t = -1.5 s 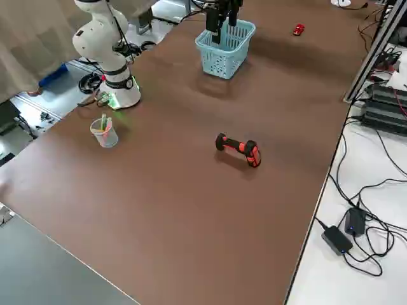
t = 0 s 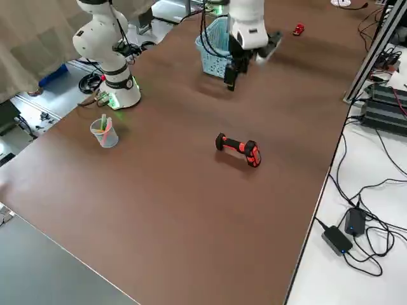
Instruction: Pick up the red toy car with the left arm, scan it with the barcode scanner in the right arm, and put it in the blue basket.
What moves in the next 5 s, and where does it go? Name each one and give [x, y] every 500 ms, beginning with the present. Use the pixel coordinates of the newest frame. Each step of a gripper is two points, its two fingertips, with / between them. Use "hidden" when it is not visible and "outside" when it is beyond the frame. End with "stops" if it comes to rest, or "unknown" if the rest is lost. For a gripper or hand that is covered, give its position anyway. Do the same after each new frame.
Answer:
black and red barcode scanner: [238, 150] [238, 150] [238, 150] [238, 150] [238, 150] [238, 149] [238, 149] [240, 140] [243, 123] [248, 95] [252, 69]
red toy car: [298, 30] [298, 30] [298, 30] [298, 30] [298, 30] [298, 30] [298, 29] [301, 26] [304, 21] [301, 21] [295, 25]
robot's left gripper: outside outside [309, 8]/[297, 2] [309, 19]/[297, 15] [305, 26]/[293, 22] [304, 28]/[292, 24] [302, 29]/[295, 27] [305, 27]/[298, 26] [309, 21]/[302, 19] [307, 20]/[299, 19] [302, 24]/[294, 23]
robot's right gripper: [232, 89]/[244, 74] [240, 125]/[247, 109] [235, 147]/[241, 131] [237, 152]/[242, 137] [237, 154]/[242, 140] [238, 151]/[241, 143] [239, 151]/[241, 145] [238, 146]/[241, 140] [245, 125]/[246, 118] [248, 96]/[248, 88] [251, 72]/[251, 64]

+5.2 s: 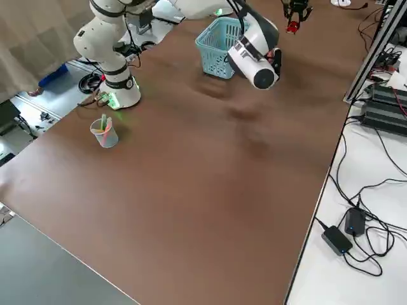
black and red barcode scanner: [253, 59] hidden hidden hidden [255, 58] [255, 66] [245, 93] [246, 111] [252, 124] [247, 135] [243, 142]
red toy car: [293, 27] [283, 29] [275, 30] hidden hidden hidden hidden hidden hidden hidden hidden
robot's left gripper: [298, 27]/[289, 26] [282, 32]/[274, 30] [279, 32]/[271, 30] [279, 32]/[271, 31] [275, 32]/[267, 30] [253, 28]/[246, 25] [235, 27]/[228, 25] [232, 35]/[225, 32] [232, 43]/[225, 41] [229, 51]/[223, 48] [227, 55]/[222, 52]
robot's right gripper: [252, 63]/[252, 55] [252, 52]/[252, 44] [253, 50]/[253, 42] [253, 50]/[253, 42] [253, 61]/[253, 53] [254, 68]/[255, 59] [240, 100]/[243, 92] [246, 119]/[250, 111] [253, 124]/[257, 117] [250, 136]/[254, 129] [238, 150]/[242, 144]

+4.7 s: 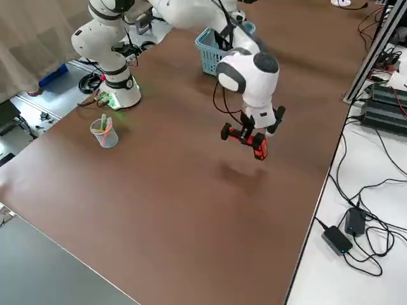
black and red barcode scanner: [245, 140] [242, 144] [238, 149] stops
robot's left gripper: [227, 54]/[221, 51] [227, 55]/[222, 52] [228, 56]/[222, 52] [228, 56]/[221, 52] [230, 51]/[223, 47] [239, 33]/[232, 28] [268, 7]/[259, 1] outside outside outside outside
robot's right gripper: [244, 143]/[248, 137] [237, 150]/[241, 144] [236, 152]/[240, 145] [235, 153]/[241, 144] [234, 155]/[243, 140] [238, 141]/[248, 125] [245, 123]/[257, 108] [253, 101]/[264, 85] [237, 67]/[248, 51] [226, 48]/[238, 32] [225, 41]/[239, 25]

